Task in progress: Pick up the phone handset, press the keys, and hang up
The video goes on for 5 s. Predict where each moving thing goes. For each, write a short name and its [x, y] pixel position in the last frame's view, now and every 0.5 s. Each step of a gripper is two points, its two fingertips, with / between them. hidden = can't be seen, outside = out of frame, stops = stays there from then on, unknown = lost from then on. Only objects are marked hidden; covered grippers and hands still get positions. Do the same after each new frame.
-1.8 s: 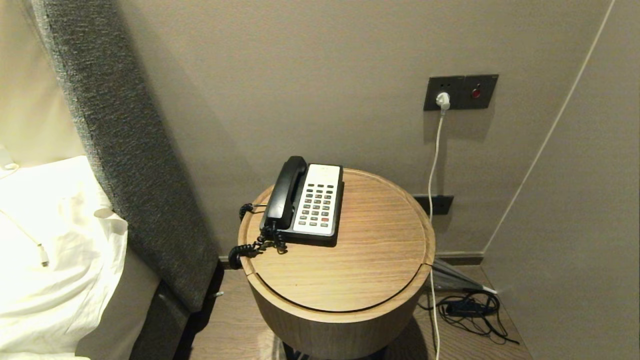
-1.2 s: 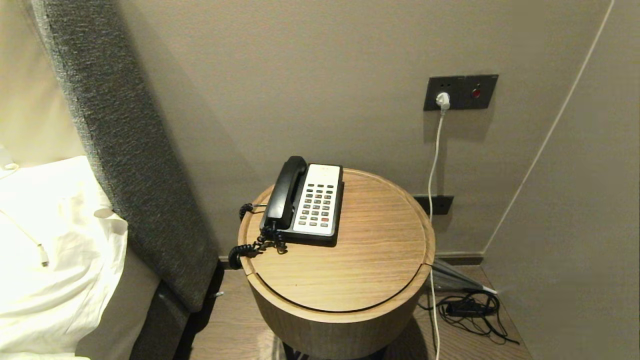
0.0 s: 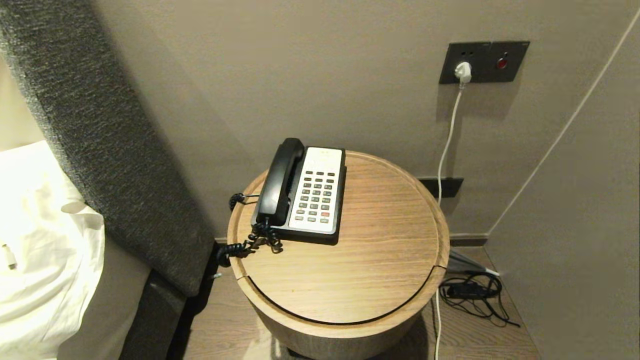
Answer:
black phone handset: [280, 183] [273, 175] [270, 171] [266, 168] stops
phone base with white keypad: [301, 195] [298, 187] [296, 185] [294, 182] stops
robot's left gripper: outside outside outside outside outside outside [79, 112]/[81, 112] [200, 119]/[203, 119] [215, 136]/[256, 141] [233, 154]/[291, 169] [226, 154]/[290, 169]

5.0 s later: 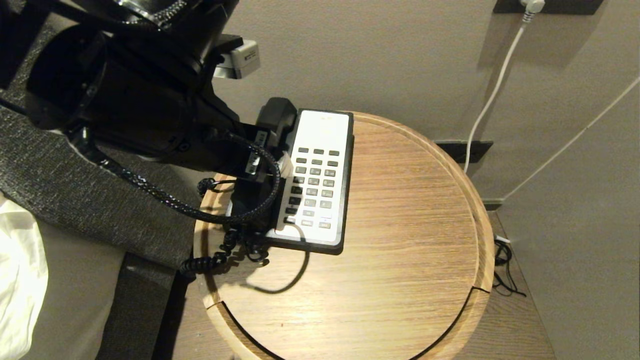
black phone handset: [263, 165] [263, 165] [256, 163] [245, 157] [191, 129] [96, 106] [27, 86] [14, 65] [4, 41] [9, 25] [17, 25]
robot's left gripper: [226, 154]/[290, 169] [225, 155]/[286, 170] [240, 168]/[266, 174] [234, 161]/[261, 167] [197, 132]/[227, 134] [19, 130]/[15, 98] outside outside outside outside outside
robot's right gripper: outside outside outside outside outside outside outside outside outside outside [464, 137]/[465, 138]

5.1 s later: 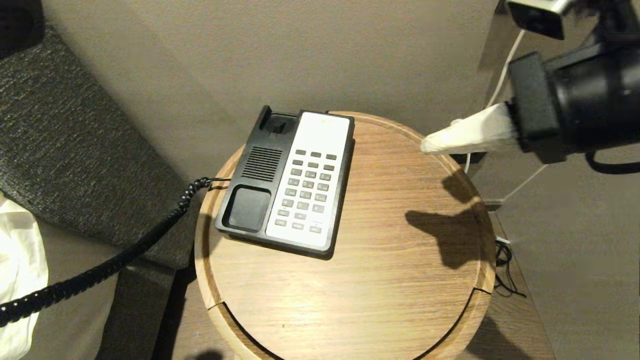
robot's right gripper: [426, 145]/[427, 145] [332, 167]/[334, 167] [315, 180]/[316, 180] [323, 172]/[325, 172] [324, 176]/[325, 176] [327, 171]/[328, 171] [326, 172]/[328, 172] [319, 183]/[320, 183] [317, 185]/[318, 185] [324, 184]/[326, 184] [327, 181]/[329, 181]

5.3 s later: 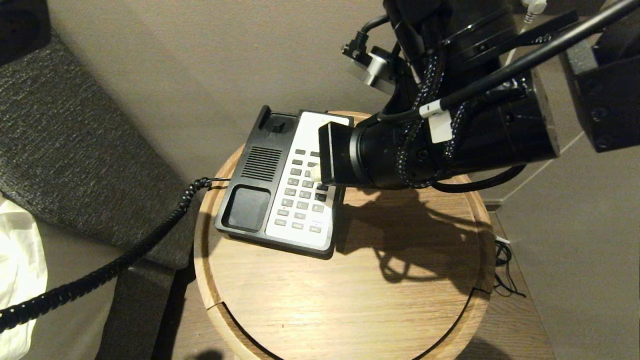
black phone handset: [23, 30] [22, 29] [22, 30] [22, 31] [21, 31] [22, 33] [23, 42] [25, 57] [26, 68] stops
robot's right gripper: [315, 175]/[316, 175] [316, 183]/[318, 183] [319, 197]/[320, 197] [316, 196]/[317, 196] [319, 197]/[320, 197] [323, 194]/[325, 194] [319, 192]/[321, 191] [325, 208]/[327, 207] [316, 225]/[318, 225] [311, 230]/[312, 230] [311, 230]/[312, 230]

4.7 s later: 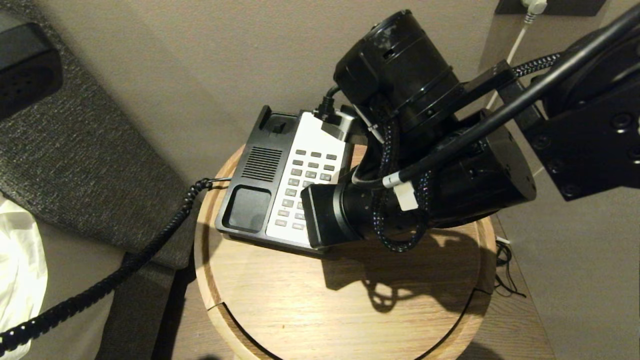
black phone handset: [27, 68] [26, 66] [28, 70] [30, 74] [29, 73] [27, 72] [25, 71] [28, 73] [38, 93] [101, 121] [192, 127]
robot's left gripper: outside outside outside outside outside outside outside outside outside [88, 147]/[111, 143] [200, 111]/[230, 109]
robot's right gripper: [310, 230]/[311, 229] [311, 230]/[313, 230] [318, 217]/[320, 217] [324, 212]/[325, 212] [315, 220]/[316, 220] [315, 223]/[316, 223] [321, 221]/[322, 221] [322, 209]/[323, 209] [346, 192]/[347, 192] [457, 187]/[459, 187] [590, 191]/[591, 192]

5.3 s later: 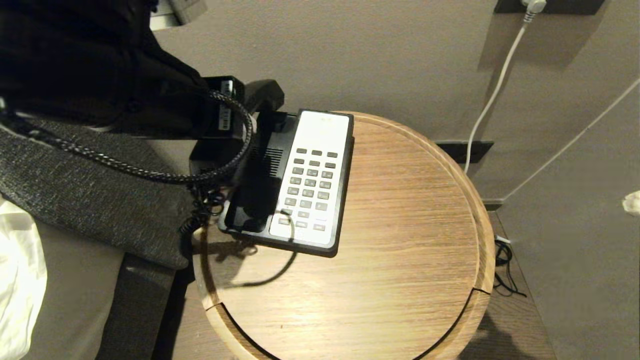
black phone handset: [233, 133] [243, 129] [238, 129] [236, 143] [241, 148] [246, 153] [253, 160] [256, 164] [254, 168] stops
robot's left gripper: [222, 124]/[251, 124] [232, 119]/[260, 118] [231, 116]/[261, 116] [219, 133]/[251, 134] [227, 137]/[259, 138] [233, 143]/[264, 145] [241, 151]/[271, 153] [241, 164]/[270, 167] [240, 171]/[269, 174] [229, 171]/[278, 177] [224, 165]/[289, 171]
robot's right gripper: [630, 203]/[630, 204] outside [637, 235]/[637, 235] [634, 238]/[635, 238] [631, 240]/[632, 240] [630, 241]/[631, 242] [630, 241]/[630, 241] [626, 240]/[627, 240] [625, 239]/[626, 239] [624, 239]/[625, 239] [620, 241]/[621, 241]

